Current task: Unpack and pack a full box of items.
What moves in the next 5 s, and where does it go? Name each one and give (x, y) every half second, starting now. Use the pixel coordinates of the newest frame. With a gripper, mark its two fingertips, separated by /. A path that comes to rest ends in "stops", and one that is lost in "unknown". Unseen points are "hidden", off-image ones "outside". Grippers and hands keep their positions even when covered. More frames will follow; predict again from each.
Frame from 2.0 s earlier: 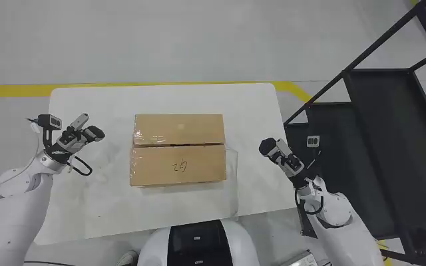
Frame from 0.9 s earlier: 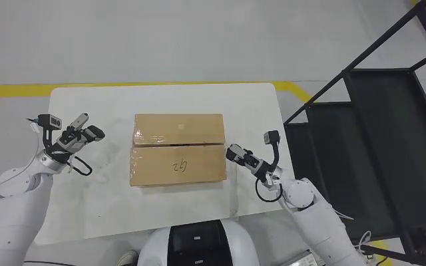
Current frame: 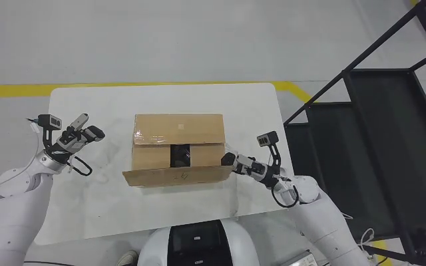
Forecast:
robot's right gripper: (239, 157)/(222, 159) (217, 218)/(209, 206) (194, 215)/(206, 201) (186, 214)/(201, 196) (204, 161)/(212, 166) (210, 125)/(213, 140) (210, 81)/(216, 98) (199, 73)/(215, 90) (197, 74)/(212, 90) (181, 107)/(195, 122) (169, 145)/(187, 152)

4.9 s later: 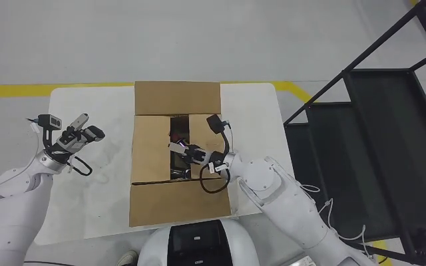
robot's left gripper: (103, 127)/(84, 115) (103, 127)/(84, 115) (103, 127)/(84, 115) (93, 118)/(72, 110) (111, 139)/(85, 137) (109, 146)/(96, 139) (120, 161)/(129, 156) (121, 148)/(124, 144) (153, 140)/(167, 143) (171, 135)/(189, 133) (172, 131)/(191, 129)
robot's right gripper: (169, 145)/(187, 152) (159, 154)/(180, 161) (138, 157)/(156, 163) (98, 170)/(122, 166) (96, 178)/(125, 172) (178, 162)/(190, 159) (203, 161)/(211, 157) (209, 161)/(216, 157) (229, 154)/(229, 154) (232, 155)/(230, 157) (224, 160)/(225, 160)

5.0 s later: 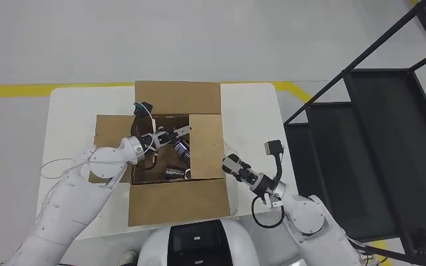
robot's left gripper: (172, 131)/(191, 129) (199, 132)/(218, 132) (222, 132)/(237, 136) (225, 128)/(235, 133) (176, 130)/(184, 145) (100, 128)/(99, 134) (84, 136)/(79, 138) stops
robot's right gripper: (224, 160)/(225, 160) (220, 170)/(222, 167) (215, 197)/(212, 185) (238, 157)/(244, 160) (226, 153)/(240, 162) (210, 150)/(232, 145) (168, 162)/(202, 143) (167, 162)/(202, 142) (169, 166)/(194, 136) (172, 164)/(196, 136) (175, 164)/(196, 143)

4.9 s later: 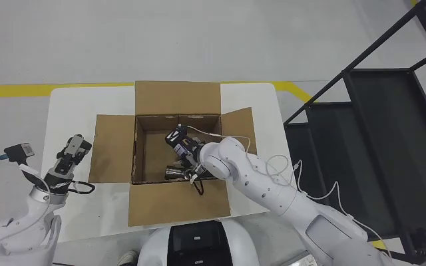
spray can with red cap: (190, 157) (189, 158) (188, 158) (186, 153) (183, 143) (195, 125) (207, 127) (267, 103) (292, 106) (283, 116) (275, 118)
robot's right gripper: (173, 166)/(197, 141) (179, 160)/(196, 144) (177, 162)/(198, 142) (177, 156)/(192, 143) (170, 146)/(186, 131) (189, 129)/(206, 110) (195, 133)/(211, 113) (264, 87)/(281, 78) (283, 103)/(301, 101) (275, 111)/(293, 111) (267, 112)/(285, 113)

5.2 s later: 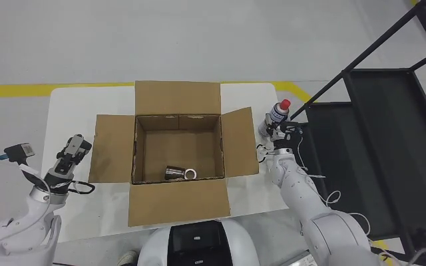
robot's right gripper: (266, 113)/(283, 114) (261, 119)/(286, 119) (272, 110)/(305, 110) (269, 105)/(311, 89) (213, 159)/(235, 115) (203, 168)/(221, 124) (195, 171)/(212, 126) (176, 176)/(186, 134) stops

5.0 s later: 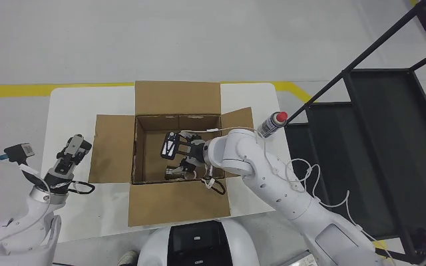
cardboard box: (178, 149) (178, 149) (178, 149) (178, 149) (178, 149) (175, 154) (168, 143) stops
shiny metal cylinder: (175, 173) (175, 173) (175, 173) (175, 173) (175, 173) (171, 176) (163, 164) (163, 166) (162, 166) (162, 167) (164, 163)
white ring: (190, 174) (190, 174) (190, 174) (190, 174) (190, 174) (187, 180) (178, 170) stops
robot's right gripper: (173, 174)/(184, 134) (173, 174)/(184, 134) (173, 174)/(184, 134) (173, 174)/(184, 134) (173, 174)/(184, 134) (164, 184)/(177, 147) (151, 175)/(166, 138) (153, 164)/(171, 129) (154, 171)/(167, 137) (155, 177)/(168, 144) (161, 172)/(170, 149)

